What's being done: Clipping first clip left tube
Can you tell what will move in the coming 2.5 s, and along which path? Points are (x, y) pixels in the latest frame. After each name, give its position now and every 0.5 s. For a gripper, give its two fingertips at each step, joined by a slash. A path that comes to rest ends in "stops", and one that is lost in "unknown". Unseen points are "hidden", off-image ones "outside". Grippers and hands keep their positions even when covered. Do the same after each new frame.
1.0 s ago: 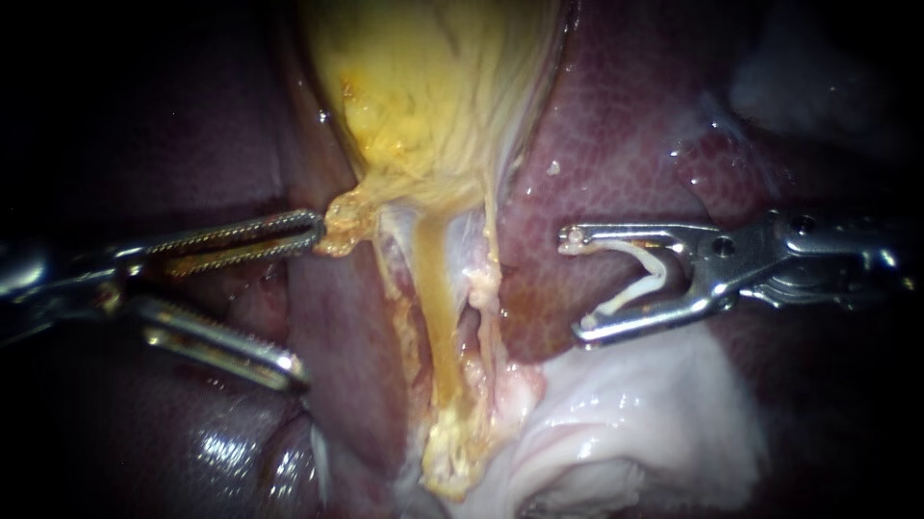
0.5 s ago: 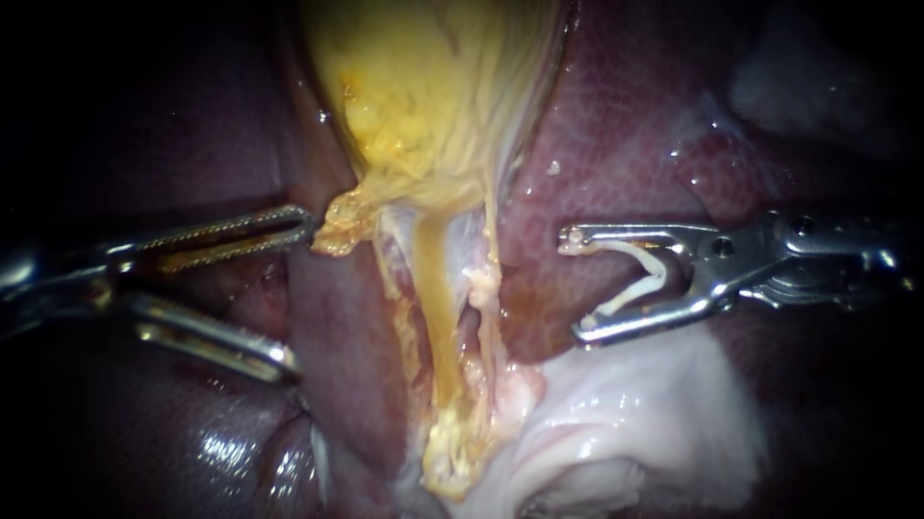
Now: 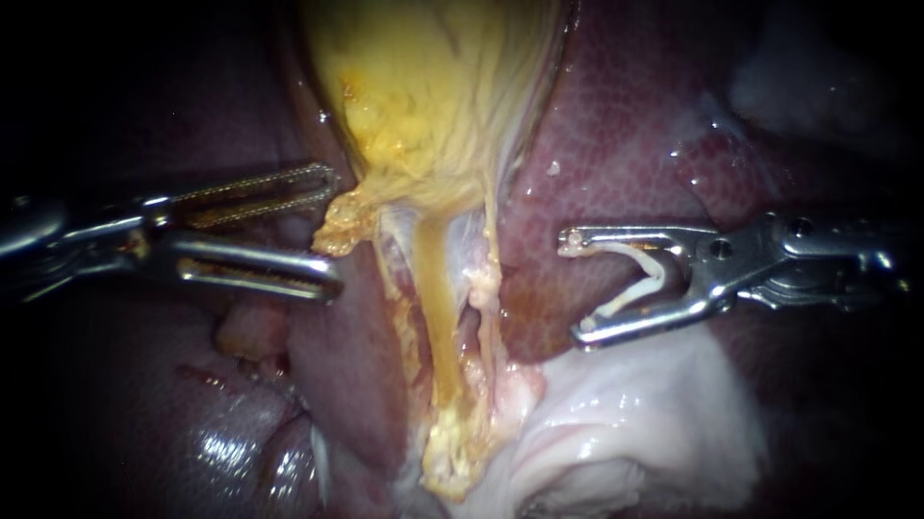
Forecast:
white surgical clip: (627, 275) (627, 275) (581, 311) (511, 356) (486, 374) (473, 394)
left gripper: (335, 176)/(339, 285) (384, 222)/(396, 236) (361, 217)/(373, 232) (346, 215)/(358, 229) (351, 211)/(363, 226) (363, 202)/(375, 217)
right gripper: (559, 239)/(573, 337) (559, 241)/(573, 339) (520, 275)/(535, 371) (459, 322)/(467, 409) (441, 342)/(445, 424) (427, 364)/(436, 445)

